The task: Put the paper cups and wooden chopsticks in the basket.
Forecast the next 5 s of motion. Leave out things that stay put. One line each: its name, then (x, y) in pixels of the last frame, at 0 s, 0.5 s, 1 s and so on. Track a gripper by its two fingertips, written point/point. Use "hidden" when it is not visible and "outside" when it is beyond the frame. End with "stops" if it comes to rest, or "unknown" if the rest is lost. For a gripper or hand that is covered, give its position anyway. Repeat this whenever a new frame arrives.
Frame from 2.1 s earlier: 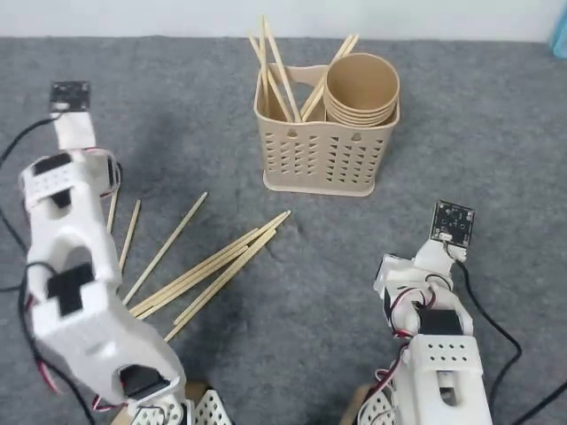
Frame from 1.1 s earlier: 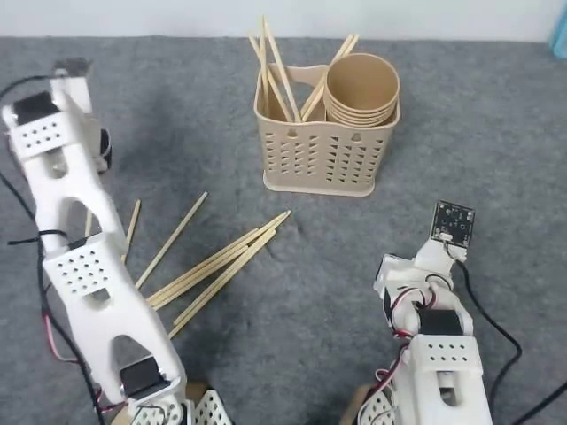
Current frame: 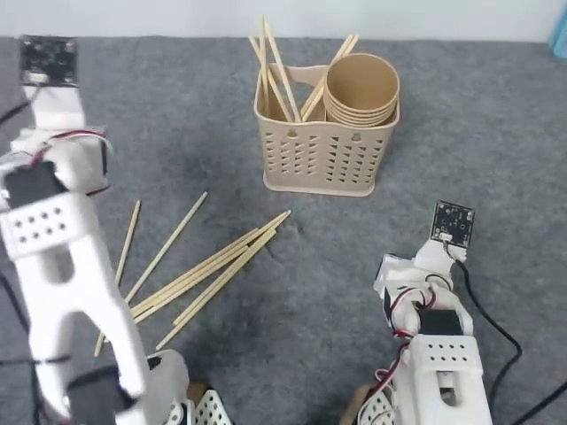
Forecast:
wooden chopstick: hidden (123, 115) (194, 45) (279, 31) (281, 83) (281, 94) (276, 86) stops
left gripper: (73, 140)/(78, 140) (98, 46)/(105, 45) (166, 0)/(174, 0) (254, 0)/(261, 0) (273, 38)/(286, 39) (249, 54)/(281, 57) (116, 43)/(145, 37) (96, 148)/(121, 143) (108, 200)/(132, 195) (114, 212)/(131, 208) (119, 217)/(127, 216)

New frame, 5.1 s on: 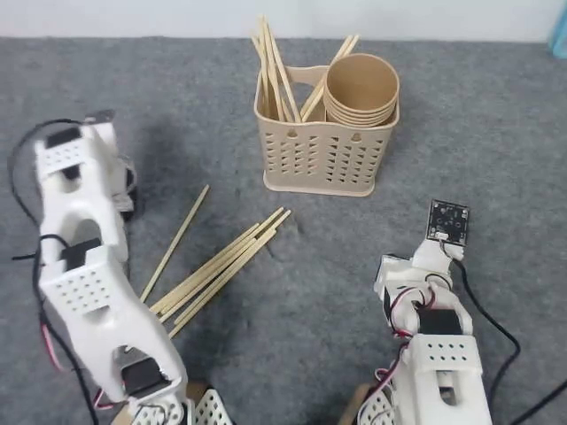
wooden chopstick: hidden hidden (108, 243) (132, 173) (178, 55) (278, 31) (280, 75) (280, 98) stops
left gripper: (120, 218)/(126, 217) (99, 194)/(105, 193) (102, 176)/(108, 176) (108, 115)/(115, 113) (149, 0)/(156, 0) (244, 0)/(251, 0) (260, 39)/(270, 39) (246, 52)/(269, 50) (190, 84)/(227, 81) (176, 188)/(204, 188) (189, 194)/(211, 197)

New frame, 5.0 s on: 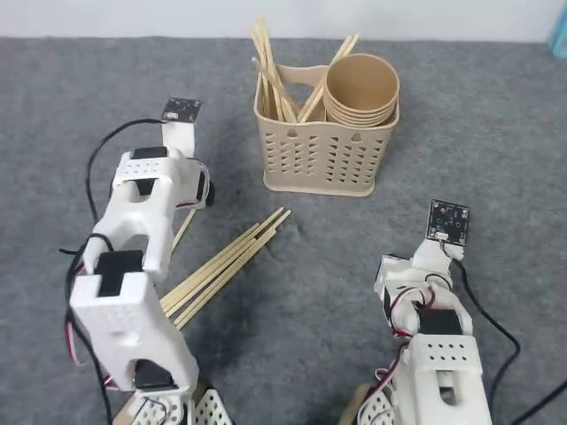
wooden chopstick: (169, 252) (174, 251) (151, 228) hidden hidden (184, 90) (218, 93) (260, 97) (288, 94) (289, 89) (290, 88)
left gripper: (189, 194)/(211, 197) (186, 195)/(192, 196) (157, 170)/(163, 170) (149, 190)/(155, 190) (146, 133)/(153, 132) (142, 75)/(152, 74) (187, 62)/(196, 61) (244, 60)/(253, 59) (258, 56)/(287, 57) (195, 129)/(235, 128) (191, 203)/(220, 205)

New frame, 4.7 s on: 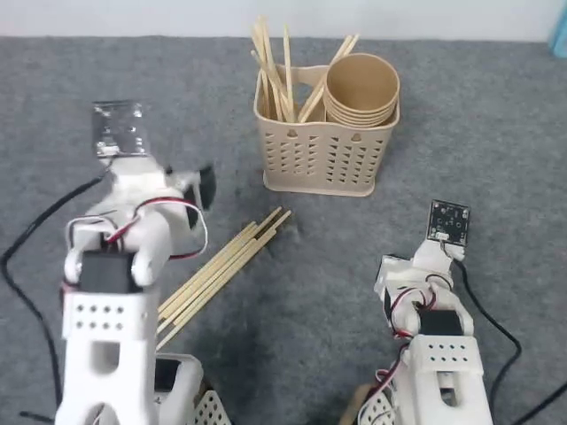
wooden chopstick: (194, 278) (194, 278) (191, 276) (181, 270) hidden hidden hidden hidden (275, 42) (276, 75) (273, 90)
left gripper: (169, 166)/(209, 165) (206, 228)/(228, 231) (221, 230)/(238, 236) (214, 222)/(220, 225) (187, 206)/(193, 207) (137, 180)/(143, 180) (146, 131)/(153, 130) (194, 65)/(202, 65) (243, 0)/(251, 0) (264, 50)/(280, 50) (234, 81)/(272, 83)

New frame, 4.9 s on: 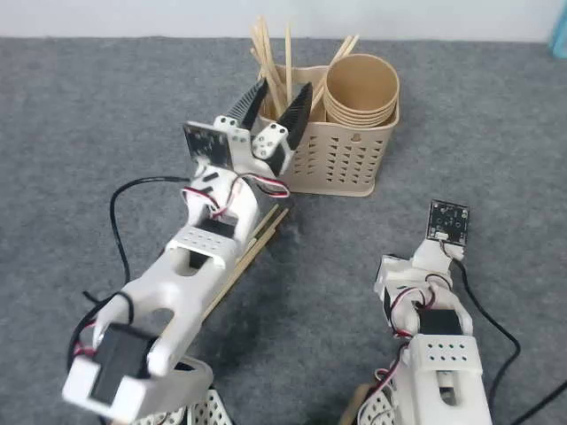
wooden chopstick: (276, 89) (265, 95) stops
wooden chopstick: (222, 293) (222, 293) (222, 293) (222, 293) (222, 293) (222, 294) (222, 295) (232, 300) (241, 305) (248, 309) (264, 318)
left gripper: (267, 78)/(310, 82) (104, 92)/(120, 86) (104, 183)/(117, 179) (106, 240)/(119, 238) (110, 244)/(123, 241) stops
right gripper: (390, 259)/(399, 260) (390, 259)/(399, 260) (359, 242)/(368, 243) (303, 234)/(315, 233) (275, 236)/(289, 237) (264, 238)/(277, 241) (260, 241)/(272, 243) (259, 243)/(268, 245) (257, 244)/(264, 246) (255, 246)/(261, 247) (261, 246)/(267, 246)

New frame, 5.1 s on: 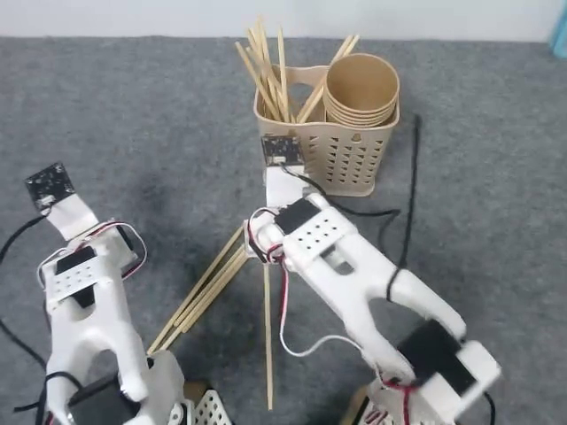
wooden chopstick: (268, 321) (301, 319) (310, 259) (319, 79) (308, 35) (312, 78) (316, 87) stops
right gripper: (262, 246)/(268, 246) (284, 237)/(291, 236) (307, 185)/(315, 185) (336, 27)/(348, 25) (307, 0)/(317, 0) (316, 41)/(326, 41) (311, 24)/(347, 21) (282, 123)/(315, 126) (267, 196)/(291, 203) (263, 222)/(282, 229) (261, 228)/(276, 236)

